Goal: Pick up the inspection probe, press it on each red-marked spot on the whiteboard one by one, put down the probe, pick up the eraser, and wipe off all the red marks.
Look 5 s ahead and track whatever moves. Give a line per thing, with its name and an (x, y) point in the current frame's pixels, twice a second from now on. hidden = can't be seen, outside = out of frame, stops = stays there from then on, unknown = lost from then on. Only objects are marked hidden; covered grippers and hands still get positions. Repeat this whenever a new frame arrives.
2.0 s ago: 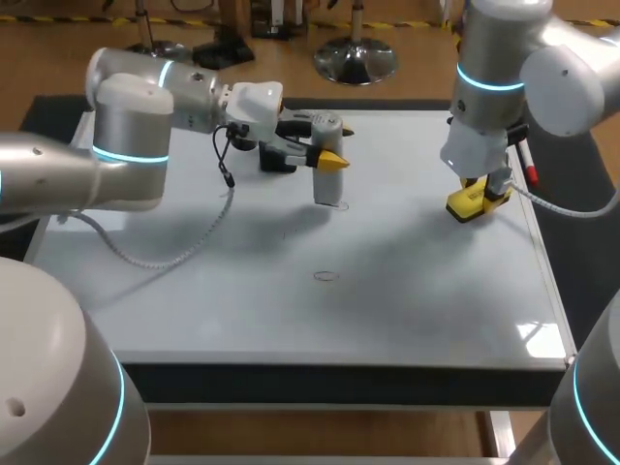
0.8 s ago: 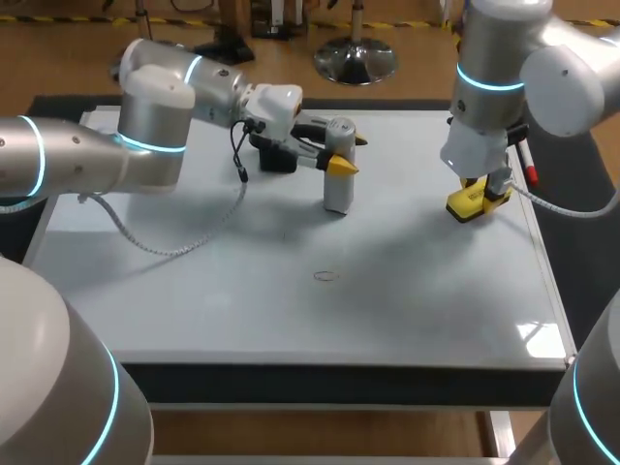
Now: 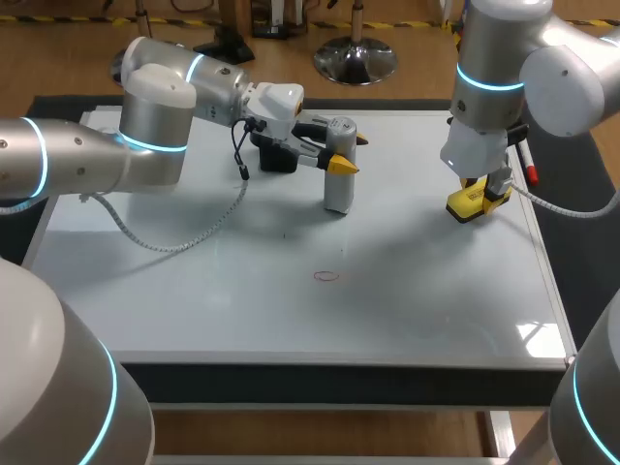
gray cylindrical inspection probe: (340, 166) (340, 166) (341, 161) (341, 127) (340, 94) (341, 80) (343, 80) (344, 79) (344, 79) hidden hidden
yellow whiteboard eraser: (479, 199) (479, 199) (479, 199) (479, 199) (479, 199) (477, 199) (475, 199) (438, 199) (381, 203) (340, 205) (329, 203)
robot's left gripper: (356, 151) (357, 151) (358, 145) (352, 105) (352, 73) (357, 66) stops
robot's right gripper: (478, 199) (478, 199) (478, 199) (478, 199) (478, 199) (478, 199) (478, 199) (443, 197) (380, 200) (339, 203) (325, 203)

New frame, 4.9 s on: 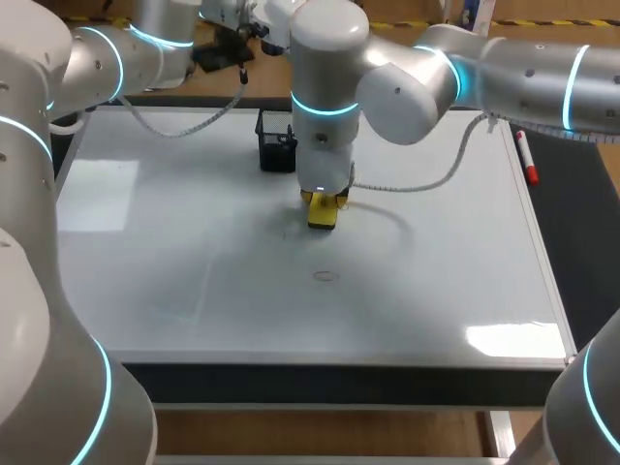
gray cylindrical inspection probe: hidden hidden hidden (344, 79) (344, 79) (344, 79) (344, 80) (342, 89) (337, 111) (332, 140) (326, 183)
yellow whiteboard eraser: (325, 203) (345, 199) (366, 195) (387, 191) (428, 193) (462, 195) stops
robot's left gripper: (359, 65) (359, 65) (359, 65) (359, 65) (359, 65) (359, 65) (359, 65) (358, 75) (349, 101) (344, 130) (337, 174)
robot's right gripper: (325, 202) (331, 205) (360, 202) (387, 190) (438, 185) (463, 194) stops

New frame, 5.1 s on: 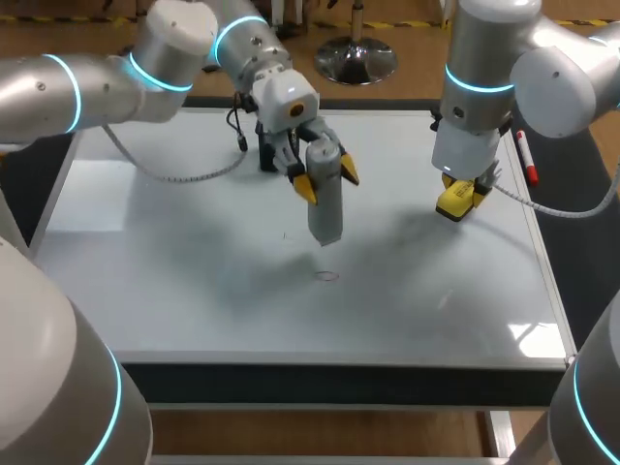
gray cylindrical inspection probe: (325, 192) (322, 217) (324, 227) (326, 236) (326, 239) (326, 239) (323, 238) (292, 208) (239, 157) (212, 146) (184, 136)
robot's left gripper: (337, 185) (335, 211) (338, 229) (340, 233) (340, 234) (341, 234) (339, 233) (303, 201) (251, 150) (217, 127) (196, 128)

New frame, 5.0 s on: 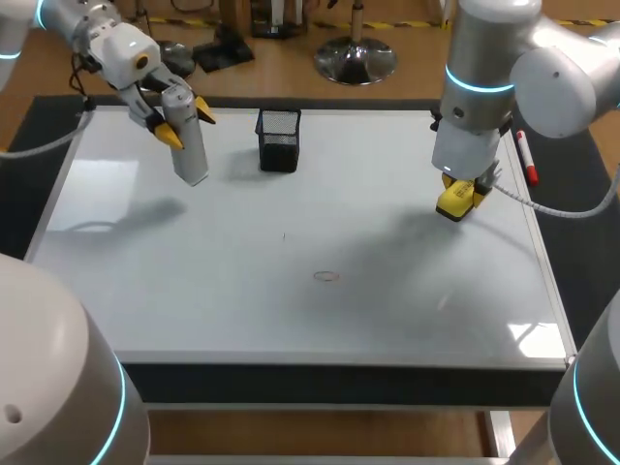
yellow whiteboard eraser: (463, 196) (445, 187) (428, 178) (396, 165) (368, 159) (352, 159) stops
robot's right gripper: (464, 195) (464, 195) (435, 177) (394, 162) (367, 157) (352, 158) (351, 156) (352, 156) (374, 146) (404, 115) (410, 89)

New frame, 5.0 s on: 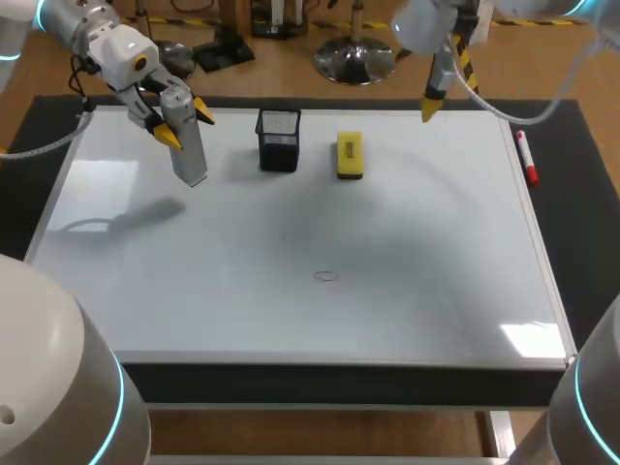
gray cylindrical inspection probe: (184, 136) (184, 136) (184, 136) (184, 136) (185, 131) (192, 107) (199, 84) (218, 73) (245, 69) (262, 71) (271, 74)
robot's left gripper: (195, 128) (195, 128) (195, 128) (195, 128) (195, 128) (197, 110) (208, 73) (231, 53) (259, 52) (277, 54) (284, 55)
robot's right gripper: (410, 89) (391, 69) (384, 65) stops

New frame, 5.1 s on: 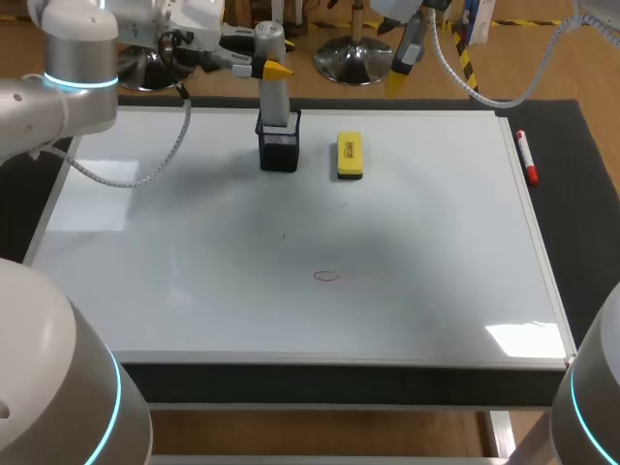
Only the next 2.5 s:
gray cylindrical inspection probe: (272, 75) (275, 80) (278, 95) (279, 108) (279, 114) (278, 117)
robot's left gripper: (286, 56) (289, 62) (292, 78) (295, 90) (293, 96) (291, 98)

